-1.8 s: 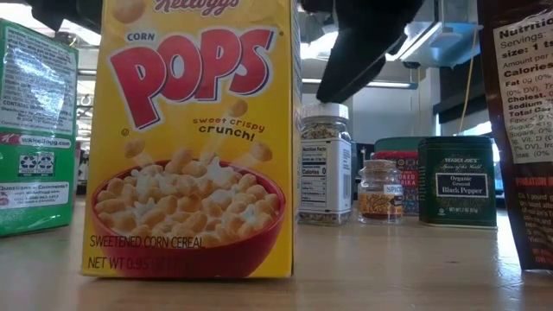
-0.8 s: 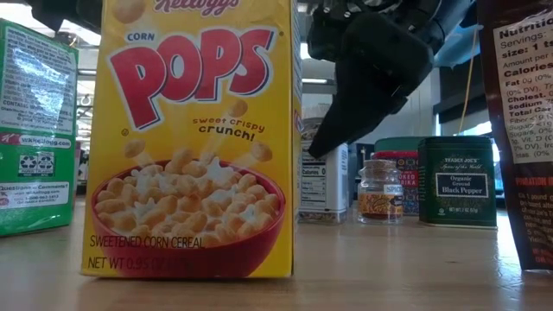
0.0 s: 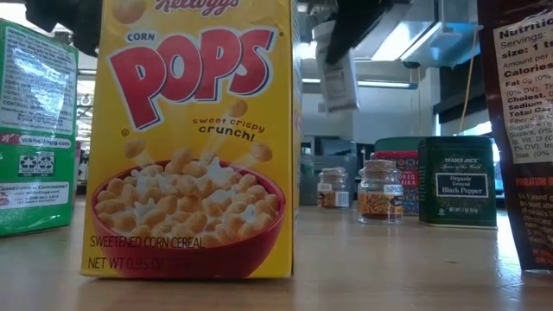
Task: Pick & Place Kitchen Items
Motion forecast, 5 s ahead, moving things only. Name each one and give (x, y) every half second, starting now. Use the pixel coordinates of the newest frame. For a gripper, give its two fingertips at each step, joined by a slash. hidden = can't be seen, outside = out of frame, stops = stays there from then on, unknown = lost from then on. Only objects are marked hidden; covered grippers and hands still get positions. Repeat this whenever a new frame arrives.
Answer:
white-lidded seasoning jar: (336, 66) (326, 98) (316, 130) (306, 162) (311, 175) stops
robot's left gripper: (199, 87)/(187, 83) (193, 103)/(182, 104) (195, 100)/(184, 102) (193, 102)/(182, 104) (193, 102)/(180, 104) (193, 100)/(178, 101) (187, 107)/(172, 107) (194, 97)/(180, 97) (214, 64)/(202, 64) (209, 67)/(199, 52) (212, 20)/outside
robot's right gripper: (328, 64)/(330, 66) (316, 111)/(321, 110) (308, 143)/(313, 143) (307, 152)/(312, 151) (308, 163)/(313, 162) (305, 170)/(312, 169) (306, 170)/(316, 168) (300, 137)/(314, 139) (348, 59)/(351, 74) (353, 11)/(339, 36) (397, 16)/(363, 46)

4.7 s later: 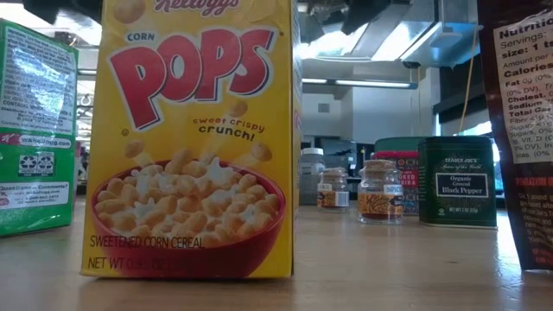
robot's left gripper: (217, 36)/(202, 12) (208, 12)/outside (206, 10)/outside (206, 10)/outside outside outside outside outside (42, 40)/outside (42, 72)/outside (41, 108)/outside
robot's right gripper: (367, 1)/(344, 32) (414, 21)/(372, 49) (435, 25)/(386, 52) outside/(372, 6) outside outside outside outside outside outside outside

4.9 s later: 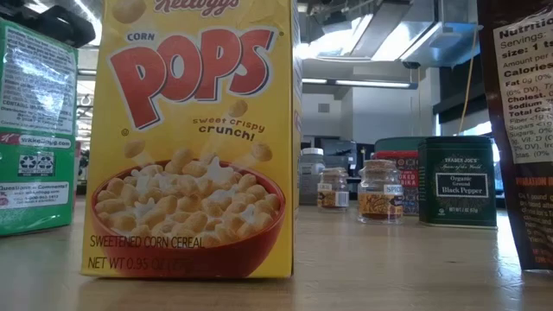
green cereal box: (28, 128) (32, 93) (37, 57) hidden hidden hidden hidden hidden hidden hidden hidden
robot's left gripper: (36, 109)/outside (43, 107)/outside (18, 83)/outside outside outside outside outside outside outside outside outside

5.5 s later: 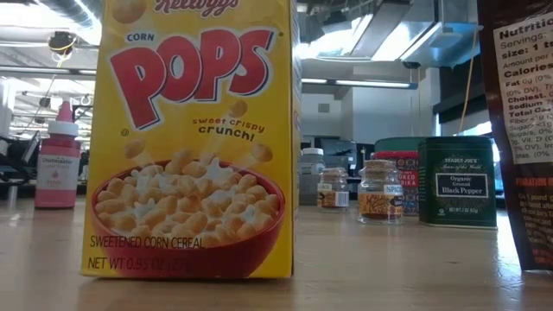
green cereal box: hidden hidden hidden (419, 41) (423, 91) (421, 127) (419, 147) hidden hidden hidden hidden
robot's right gripper: outside outside outside (415, 46)/(422, 53) (414, 106)/(424, 108) (420, 128)/(432, 129) (412, 153)/(425, 153) (411, 159)/(426, 158) (408, 159)/(430, 158) (402, 154)/(423, 155) (413, 145)/(436, 148)

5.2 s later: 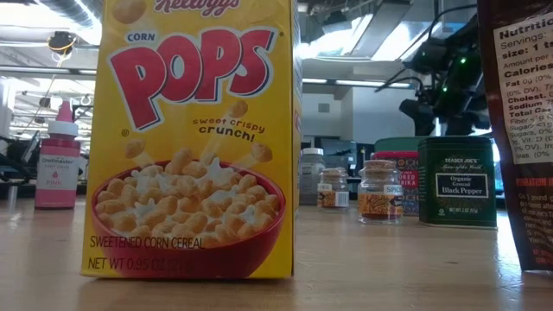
robot's right gripper: (415, 151)/(438, 154) (402, 164)/(424, 166) (408, 166)/(430, 165) (410, 175)/(431, 174) (402, 178)/(423, 177) (409, 178)/(423, 178) (410, 177)/(420, 176) (411, 157)/(420, 155) (419, 133)/(430, 128) (408, 132)/(420, 131) (417, 134)/(430, 134)

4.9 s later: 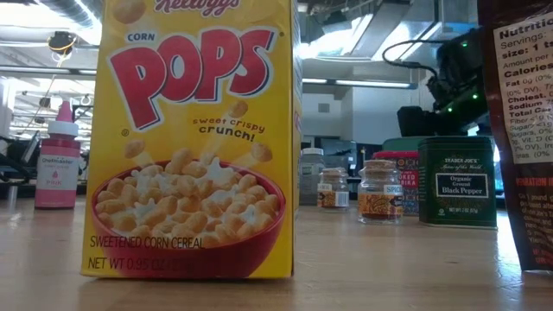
robot's right gripper: (417, 136)/(429, 135) (412, 134)/(424, 135) (411, 144)/(423, 145) (402, 147)/(418, 148) (400, 143)/(418, 145) (396, 140)/(413, 142) (393, 136)/(409, 139) (388, 121)/(404, 125) (398, 113)/(414, 117) (411, 118)/(428, 121) (410, 142)/(426, 144)

